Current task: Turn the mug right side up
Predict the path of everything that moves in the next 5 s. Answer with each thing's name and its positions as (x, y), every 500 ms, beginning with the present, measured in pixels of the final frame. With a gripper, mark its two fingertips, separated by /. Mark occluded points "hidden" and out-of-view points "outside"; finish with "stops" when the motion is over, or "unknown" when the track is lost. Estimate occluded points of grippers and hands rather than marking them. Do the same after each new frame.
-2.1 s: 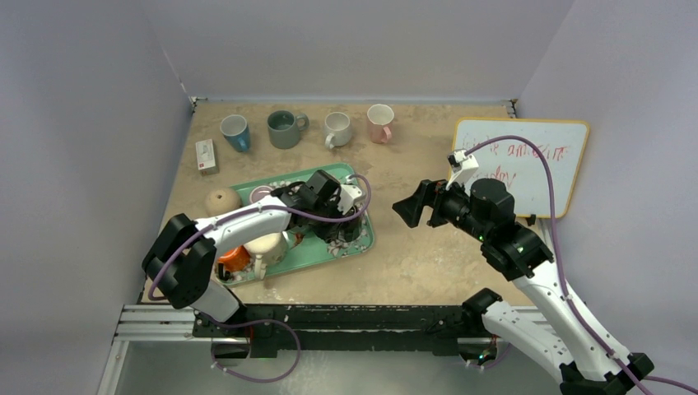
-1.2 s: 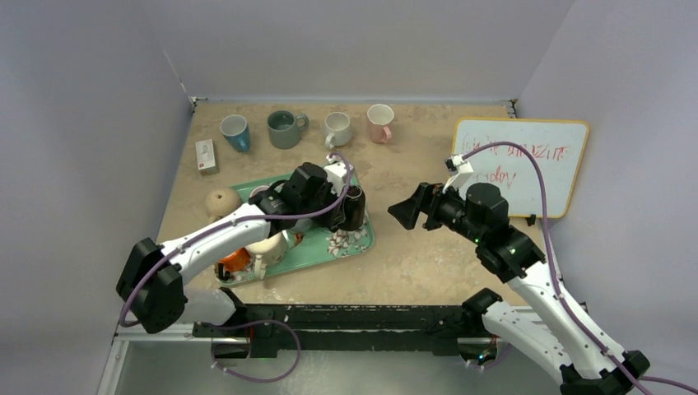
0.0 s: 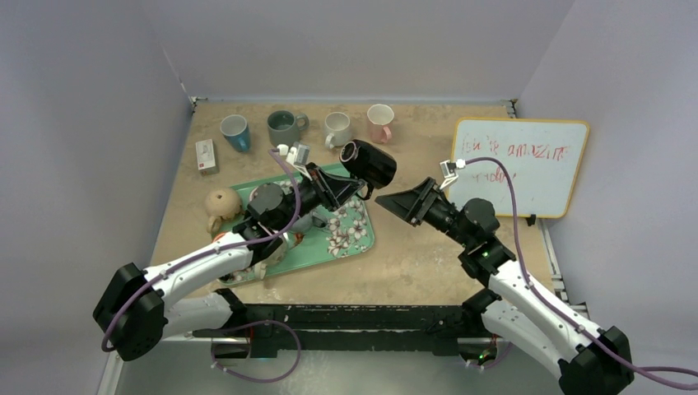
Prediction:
black mug: (369, 165) (373, 156) (375, 153) (369, 152) (361, 160) (356, 170) (358, 170) (367, 163) (380, 162) (393, 178) (404, 182)
robot's left gripper: (361, 180)/(363, 181) (366, 172)/(367, 174) (372, 173)/(373, 175) (374, 174)/(374, 176) (365, 185)/(365, 187) (358, 193)/(361, 196) (352, 204)/(366, 209) (346, 214)/(366, 218) (331, 201)/(359, 211) (299, 207)/(329, 224) (289, 213)/(317, 236)
robot's right gripper: (377, 197)/(381, 201) (373, 187)/(375, 190) (375, 177)/(374, 178) (376, 175)/(376, 175) (371, 182)/(371, 182) (369, 188)/(369, 189) (370, 186)/(370, 187) (380, 176)/(380, 177) (390, 175)/(390, 177) (401, 193)/(403, 194) (410, 195)/(413, 196)

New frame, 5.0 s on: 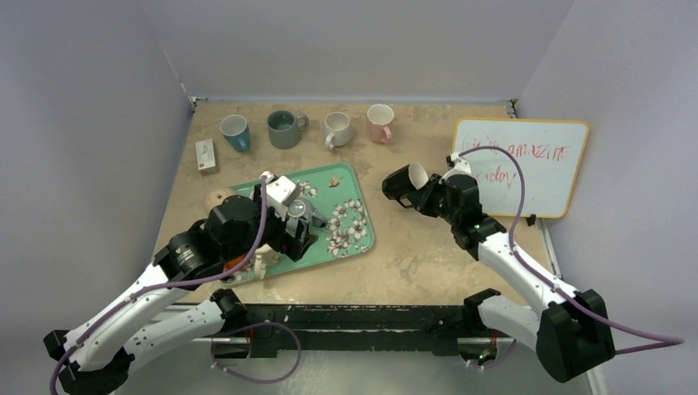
black mug: (405, 182) (398, 178) (398, 166) (400, 161) stops
robot's left gripper: (289, 213)/(317, 236) (280, 213)/(308, 237) (272, 211)/(302, 234) (267, 209)/(299, 231) (249, 209)/(286, 221) (256, 201)/(292, 194) (302, 208)/(323, 195) (307, 215)/(319, 204) (312, 224)/(322, 214) (315, 225)/(322, 216) (319, 224)/(321, 221)
robot's right gripper: (410, 195)/(413, 196) (400, 189)/(404, 188) (400, 170)/(403, 169) (402, 167)/(405, 166) (393, 160)/(414, 158) (381, 168)/(412, 165) (389, 180)/(418, 177) (394, 181)/(424, 177) (398, 183)/(428, 177) (400, 185)/(430, 179) (401, 189)/(431, 182)

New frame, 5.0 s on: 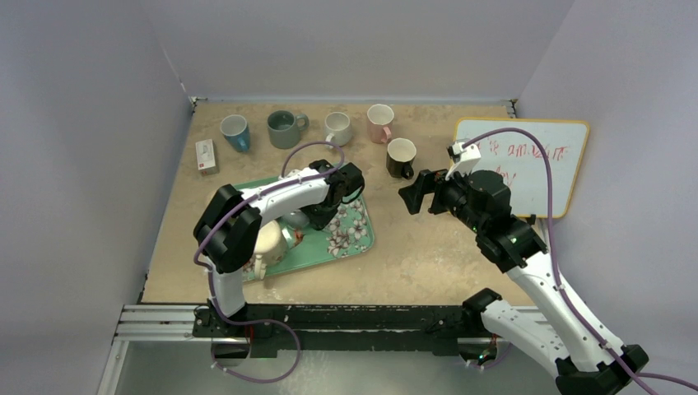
round gray mug: (299, 215) (315, 214) (318, 214) (318, 214) (319, 214) (319, 216) (321, 217) (324, 218) stops
robot's right gripper: (401, 189)/(431, 182) (402, 190)/(432, 182) (403, 190)/(434, 182) (404, 191)/(435, 183) (405, 191)/(435, 183) (394, 201)/(420, 199) (374, 214)/(390, 219) (362, 225)/(371, 237) (345, 231)/(352, 243) (337, 227)/(341, 238) (334, 227)/(338, 236)

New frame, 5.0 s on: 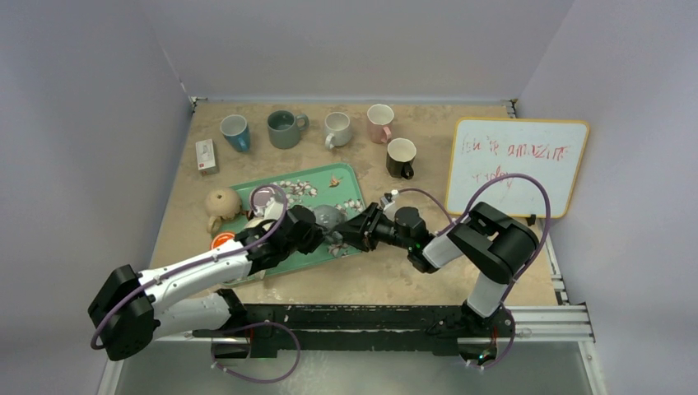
round gray mug: (327, 219) (335, 215) (339, 209) (341, 201) (347, 194) (360, 188) (384, 188) (405, 198) (423, 207) (419, 203) (418, 200)
robot's left gripper: (326, 233)/(328, 229) (330, 228)/(332, 224) (334, 223)/(335, 220) (334, 219)/(335, 216) (330, 226)/(337, 212) (312, 207)/(337, 196) (273, 203)/(310, 210) (256, 202)/(293, 210) (253, 202)/(290, 209) (247, 201)/(286, 207) (247, 204)/(285, 207)
robot's right gripper: (334, 227)/(338, 236) (336, 226)/(339, 235) (337, 225)/(339, 230) (340, 220)/(340, 222) (347, 211)/(347, 214) (361, 202)/(361, 205) (386, 201)/(388, 202) (419, 228)/(423, 229) (423, 223)/(427, 223) (419, 216)/(424, 216) (409, 200)/(433, 202)

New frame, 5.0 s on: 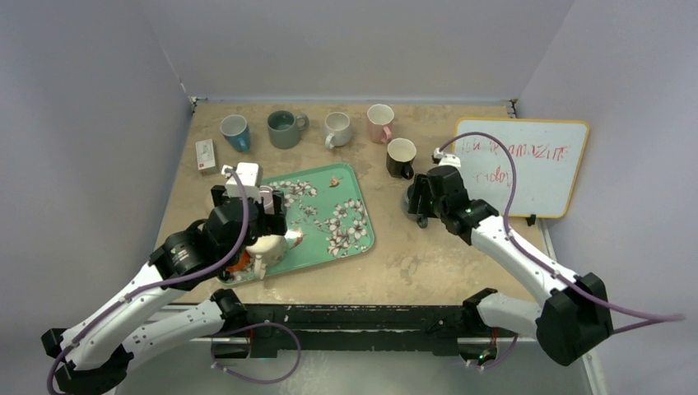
robot's left gripper: (247, 203)/(285, 207) (249, 219)/(287, 217) (251, 207)/(286, 204) (245, 234)/(277, 228) (254, 267)/(283, 256) (273, 257)/(292, 251) (279, 256)/(289, 253) (279, 253)/(285, 250) (290, 259)/(294, 258) (305, 259)/(310, 258) (315, 250)/(324, 251)
robot's right gripper: (411, 201)/(432, 203) (406, 193)/(437, 195) (402, 198)/(431, 198) (400, 204)/(429, 202) (401, 207)/(430, 204) (401, 207)/(430, 205) (399, 210)/(428, 208) (399, 213)/(427, 210) (398, 214)/(425, 212) stops

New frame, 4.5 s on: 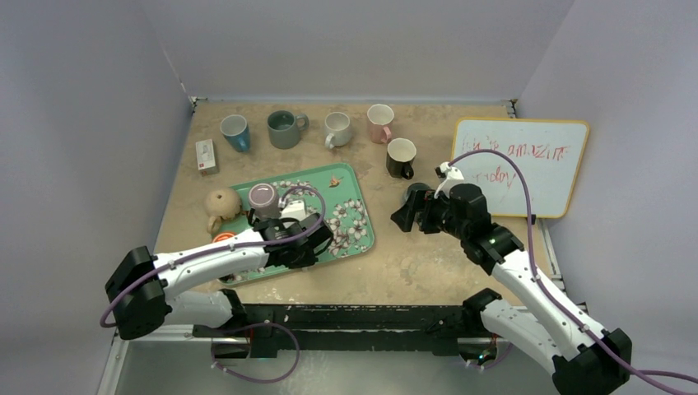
cream patterned mug: hidden hidden hidden hidden (324, 219) (329, 215) (332, 202) (332, 203) (331, 205) (330, 201) (334, 185)
robot's left gripper: (303, 259)/(308, 258) (316, 251)/(322, 251) (317, 239)/(326, 240) (318, 239)/(323, 240) (316, 229)/(320, 229) (323, 230)/(327, 229) (330, 220)/(334, 218) (339, 202)/(342, 200) (337, 203)/(340, 201) (336, 186)/(338, 183) (344, 174)/(345, 171)
robot's right gripper: (393, 215)/(419, 214) (395, 214)/(421, 211) (395, 216)/(421, 213) (395, 216)/(422, 213) (388, 220)/(408, 220) (367, 223)/(380, 227) (354, 223)/(365, 229) (356, 210)/(363, 219) (353, 211)/(366, 207) (342, 204)/(357, 189) (326, 201)/(341, 183)

